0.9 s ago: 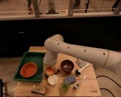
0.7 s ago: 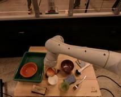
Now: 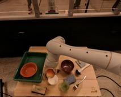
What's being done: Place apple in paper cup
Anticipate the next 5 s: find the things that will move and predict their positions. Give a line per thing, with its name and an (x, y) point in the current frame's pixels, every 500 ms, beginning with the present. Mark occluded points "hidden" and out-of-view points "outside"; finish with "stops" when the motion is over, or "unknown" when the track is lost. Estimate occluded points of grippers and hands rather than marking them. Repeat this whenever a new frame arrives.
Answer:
red-yellow apple: (50, 73) (53, 80) stops

